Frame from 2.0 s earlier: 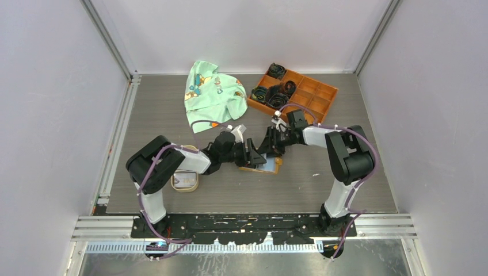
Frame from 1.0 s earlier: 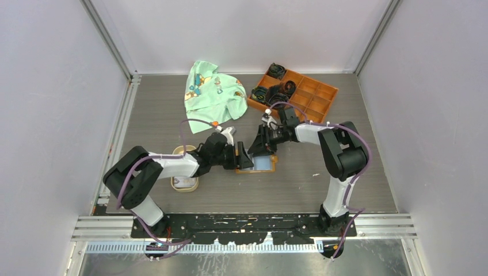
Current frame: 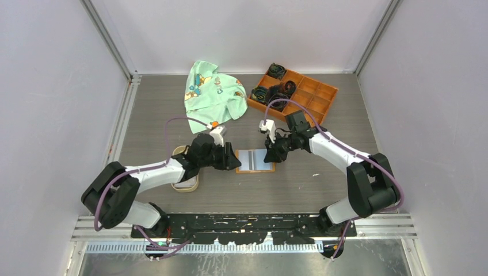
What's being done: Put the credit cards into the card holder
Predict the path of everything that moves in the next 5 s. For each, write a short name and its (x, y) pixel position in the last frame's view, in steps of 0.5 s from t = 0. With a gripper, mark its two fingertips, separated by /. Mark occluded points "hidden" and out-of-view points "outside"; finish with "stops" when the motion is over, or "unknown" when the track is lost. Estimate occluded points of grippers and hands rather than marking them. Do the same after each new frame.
orange card holder with clear sleeves: (255, 161) (255, 161) (256, 161) (257, 162) (259, 161) (262, 161) stops
oval wooden tray of cards: (185, 168) (185, 168) (185, 168) (185, 168) (185, 168) (185, 168) (185, 168) (185, 168) (185, 168) (185, 168) (195, 171)
grey credit card with black stripe: hidden hidden hidden hidden hidden hidden hidden hidden hidden (186, 153) (200, 157)
robot's left gripper: (234, 162)/(240, 163) (196, 153)/(214, 154) (216, 167)/(225, 166) (234, 162)/(244, 160) (242, 159)/(248, 158) (246, 160)/(251, 159) (251, 157)/(255, 156) (240, 153)/(247, 153) (182, 147)/(198, 142) (171, 159)/(185, 152) (186, 162)/(194, 157)
robot's right gripper: (264, 160)/(265, 159) (255, 137)/(257, 126) (251, 157)/(253, 155) (253, 161)/(254, 161) (256, 161)/(257, 161) (257, 161)/(259, 161) (258, 157)/(260, 157) (261, 146)/(263, 145) (245, 148)/(249, 135) (238, 162)/(240, 147) (239, 163)/(242, 148)

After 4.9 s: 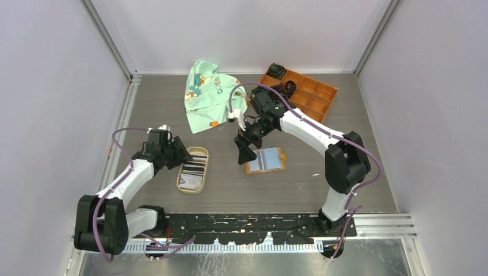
oval wooden tray of cards: (193, 170) (214, 177) (214, 177) (214, 177) (215, 178) stops
grey credit card with black stripe: (197, 156) (228, 170) (228, 170) (228, 170) (229, 171) (231, 172) stops
robot's left gripper: (183, 162)/(192, 157) (216, 162)/(225, 159) (207, 141)/(217, 139) (186, 173)/(196, 168) (191, 185)/(200, 180) (194, 185)/(201, 181) (196, 185)/(202, 181) (196, 185)/(203, 181) (195, 183)/(202, 179) (192, 179)/(200, 175) (191, 178)/(200, 175)
robot's right gripper: (239, 163)/(242, 148) (238, 157)/(242, 147) (235, 160)/(242, 155) (221, 169)/(230, 165) (217, 170)/(228, 166) (216, 172)/(226, 169) (215, 170)/(222, 169) (213, 178)/(221, 178) (217, 172)/(223, 173) (224, 168)/(229, 168) (229, 167)/(231, 166)

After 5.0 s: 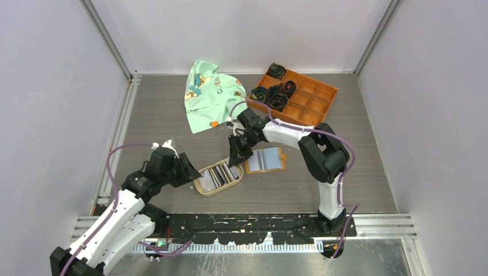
oval wooden tray of cards: (219, 177) (219, 177) (219, 177) (219, 177) (219, 177) (219, 177) (219, 177) (219, 177) (219, 176) (206, 173) (203, 172)
grey credit card with black stripe: (233, 170) (239, 158) (244, 146) (247, 148) (251, 151) (256, 151) (263, 153) (268, 154) stops
robot's left gripper: (191, 178)/(200, 174) (200, 166)/(208, 163) (222, 153)/(229, 153) (247, 146)/(247, 147) (251, 154)/(251, 155) (253, 155)/(254, 157) (241, 158)/(248, 159) (256, 164)/(262, 164) (248, 180)/(254, 181) (226, 167)/(235, 167) (239, 169)/(249, 169)
robot's right gripper: (230, 166)/(231, 166) (237, 159)/(237, 159) (243, 144)/(243, 144) (243, 141)/(243, 141) (251, 142)/(251, 140) (253, 146)/(253, 146) (269, 146)/(269, 146) (274, 145)/(274, 145) (273, 146)/(273, 146) stops

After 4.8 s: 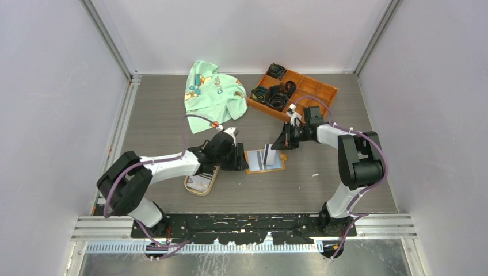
grey credit card with black stripe: (270, 155) (269, 158) (268, 160) (267, 160) (266, 161) (267, 162) (267, 162) (265, 162) stops
robot's left gripper: (238, 166)/(248, 166) (242, 165)/(252, 165) (244, 163)/(253, 163) (245, 162)/(253, 162) (245, 162)/(253, 162) (246, 162)/(254, 162) (246, 162)/(253, 162) (246, 162)/(253, 162) (243, 161)/(254, 161) (259, 163)/(267, 165) (272, 164)/(279, 166)
robot's right gripper: (272, 148)/(272, 148) (271, 151)/(271, 151) (270, 153)/(270, 153) (268, 154)/(268, 154) (268, 154)/(268, 154) (269, 155)/(269, 155) (268, 155)/(268, 155) (267, 155)/(267, 155) stops

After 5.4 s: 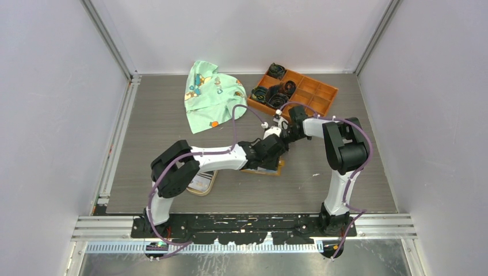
robot's left gripper: (269, 163)/(277, 164) (265, 161)/(274, 164) (264, 160)/(273, 163) (263, 160)/(272, 164) (265, 156)/(273, 160) (236, 142)/(242, 142) (238, 146)/(242, 146) (242, 149)/(245, 149) (244, 154)/(247, 155) (246, 163)/(249, 163) (249, 171)/(253, 172)
robot's right gripper: (262, 154)/(264, 155) (261, 152)/(265, 154) (261, 151)/(266, 153) (264, 150)/(269, 152) (267, 147)/(272, 149) (269, 148)/(270, 146) (265, 163)/(265, 163) (264, 157)/(264, 157) (261, 154)/(261, 154) (268, 151)/(268, 150) (268, 153)/(271, 152)

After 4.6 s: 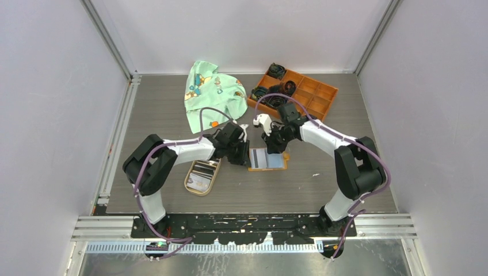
robot's left gripper: (248, 165)/(251, 166) (246, 172)/(251, 172) (248, 168)/(253, 168) (250, 168)/(254, 168) (239, 164)/(245, 166) (199, 155)/(219, 159) (179, 175)/(195, 172) (179, 184)/(192, 180) (184, 187)/(194, 184) stops
robot's right gripper: (268, 152)/(268, 152) (267, 154)/(270, 153) (263, 160)/(267, 159) (261, 160)/(265, 160) (265, 148)/(269, 147) (245, 124)/(251, 111) (204, 158)/(209, 145) (203, 165)/(211, 155) (202, 169)/(209, 160) (201, 170)/(206, 165) (202, 171)/(206, 168)

